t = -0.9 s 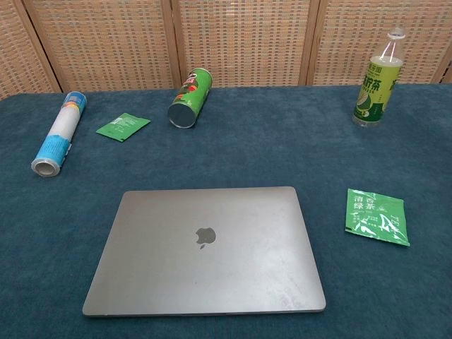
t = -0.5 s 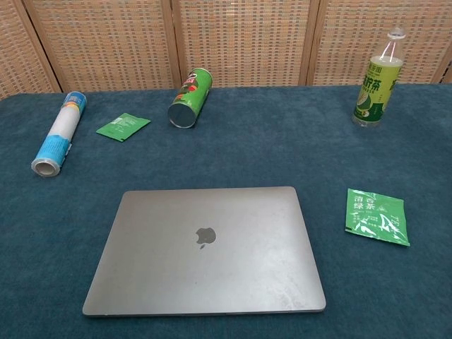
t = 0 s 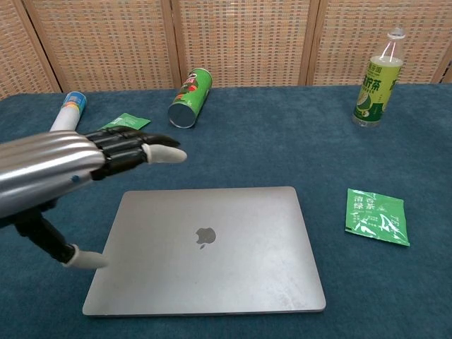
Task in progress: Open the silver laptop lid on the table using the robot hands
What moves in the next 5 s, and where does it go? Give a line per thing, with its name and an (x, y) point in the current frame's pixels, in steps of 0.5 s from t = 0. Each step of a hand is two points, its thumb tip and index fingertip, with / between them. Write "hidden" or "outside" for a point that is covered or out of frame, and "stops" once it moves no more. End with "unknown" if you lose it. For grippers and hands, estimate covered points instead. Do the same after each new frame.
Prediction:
silver laptop: (207, 253) (207, 253) (207, 253) (207, 253) (207, 252) (211, 240) (214, 216) (215, 194) stops
left robot hand: (107, 262)/(186, 156) (186, 314)/(268, 221) (197, 323)/(277, 236) (204, 327)/(281, 243) (202, 323)/(275, 239) (207, 298)/(270, 229) (214, 247)/(272, 186) (214, 181)/(258, 117) (216, 163)/(253, 98) (217, 162)/(253, 97) (216, 158)/(251, 94)
right robot hand: outside outside outside outside outside outside outside outside (451, 230)/(399, 198) (380, 226)/(338, 205) (344, 236)/(309, 222)

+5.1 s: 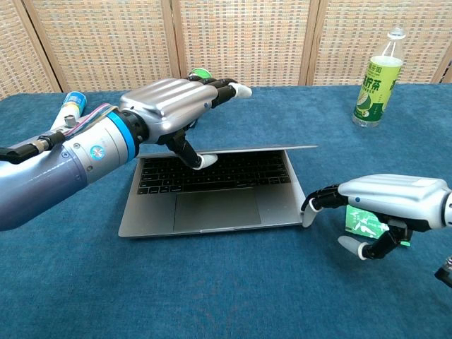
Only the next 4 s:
silver laptop: (215, 191) (214, 183) (211, 164) (210, 152) (210, 145) (210, 141) stops
left robot hand: (216, 157)/(251, 93) (213, 143)/(244, 78) (191, 109)/(215, 47) (168, 95)/(188, 37) (161, 82)/(182, 27) (160, 72)/(180, 18) (160, 64)/(182, 11) (150, 44)/(169, 2) (42, 58)/(56, 0)
right robot hand: (339, 239)/(306, 226) (337, 241)/(309, 233) (328, 234)/(302, 229) (321, 236)/(298, 232) (320, 236)/(301, 235) (320, 236)/(301, 236) (322, 238)/(303, 236) (333, 185)/(310, 182) outside

